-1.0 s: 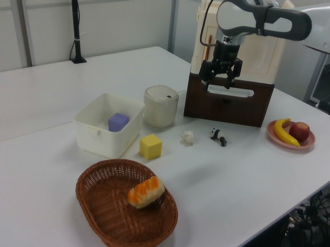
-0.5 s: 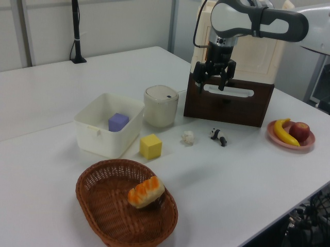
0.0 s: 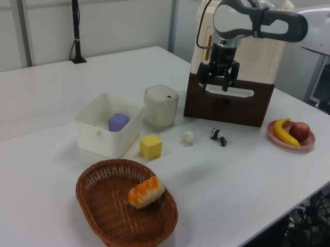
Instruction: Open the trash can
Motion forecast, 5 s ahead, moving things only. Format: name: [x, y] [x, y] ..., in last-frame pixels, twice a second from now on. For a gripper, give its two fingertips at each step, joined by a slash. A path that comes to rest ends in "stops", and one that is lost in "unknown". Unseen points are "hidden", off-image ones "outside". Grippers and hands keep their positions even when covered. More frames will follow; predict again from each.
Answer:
gripper: [224, 90]/[203, 93] [224, 87]/[203, 89] [221, 94]/[201, 96] [212, 108]/[193, 111] [206, 119]/[188, 123] [202, 123]/[184, 128] [191, 114]/[181, 117] [172, 88]/[169, 89] [167, 90]/[164, 90] [168, 95]/[165, 96] [170, 87]/[167, 88]

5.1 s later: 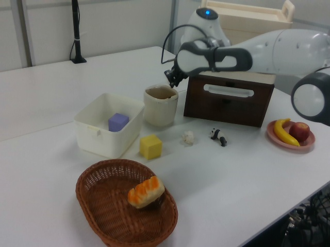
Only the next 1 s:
gripper: [176, 85]/[172, 86] [205, 87]/[188, 92] [218, 86]/[199, 91]

